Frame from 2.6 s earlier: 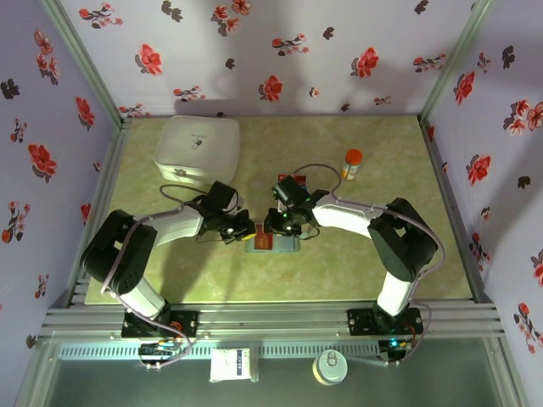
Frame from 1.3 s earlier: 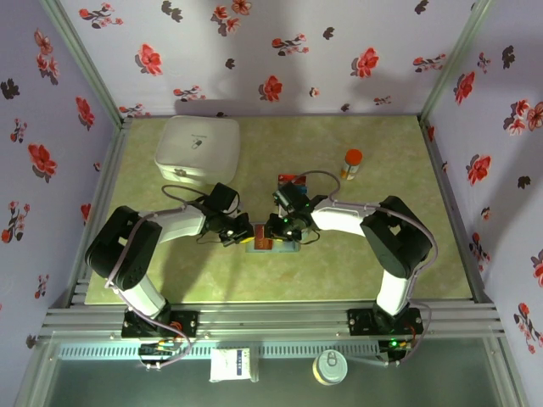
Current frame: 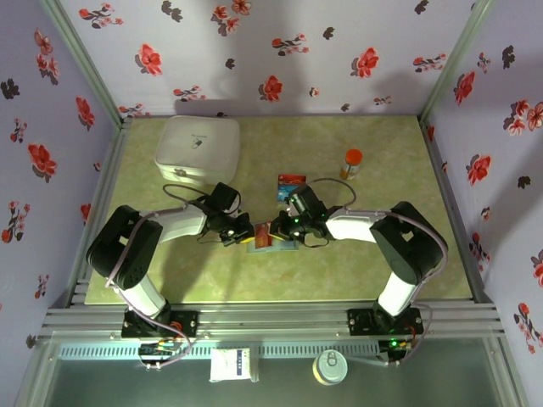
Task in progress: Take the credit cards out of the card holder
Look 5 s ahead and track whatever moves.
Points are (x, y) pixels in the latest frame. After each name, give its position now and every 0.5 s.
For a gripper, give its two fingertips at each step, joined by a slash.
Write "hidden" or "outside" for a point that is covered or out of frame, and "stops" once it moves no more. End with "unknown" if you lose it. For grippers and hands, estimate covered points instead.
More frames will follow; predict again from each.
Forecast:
red credit card: (263, 236) (273, 235) (283, 226) (295, 209) (299, 188) (296, 178) (294, 178) (294, 173) (293, 178) hidden hidden
robot's left gripper: (253, 236)/(253, 236) (253, 236)/(253, 236) (252, 235)/(252, 235) (251, 233)/(251, 233) (246, 231)/(246, 231) (241, 235)/(241, 234) (239, 237)/(239, 237) (237, 238)/(237, 238) (237, 239)/(237, 239) (241, 236)/(241, 236) (248, 231)/(248, 231)
robot's right gripper: (269, 231)/(270, 232) (277, 231)/(278, 231) (286, 223)/(286, 223) (296, 205)/(297, 205) (299, 185)/(299, 184) (294, 172)/(294, 171) (294, 174)/(294, 174) (293, 168)/(293, 168) (293, 173)/(293, 169) (291, 168)/(293, 166) (276, 205)/(278, 205)

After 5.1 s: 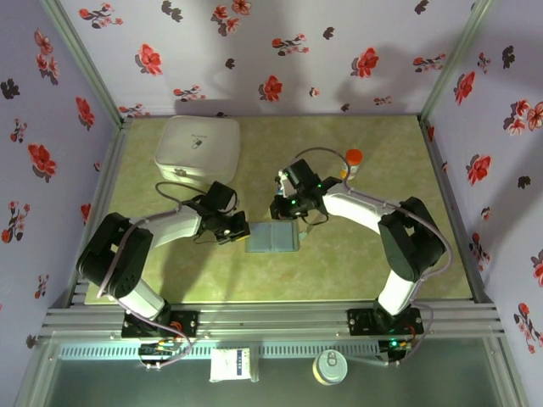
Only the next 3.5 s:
robot's left gripper: (248, 232)/(248, 232) (246, 236)/(247, 236) (247, 237)/(247, 237) (243, 236)/(243, 236) (195, 213)/(220, 205) (159, 207)/(189, 200) (148, 190)/(178, 187) (145, 188)/(174, 184)
robot's right gripper: (271, 213)/(273, 213) (257, 230)/(260, 231) (256, 236)/(260, 236) (258, 229)/(263, 230) (283, 202)/(311, 201) (340, 199)/(371, 198) (356, 187)/(386, 188) (361, 188)/(390, 191)

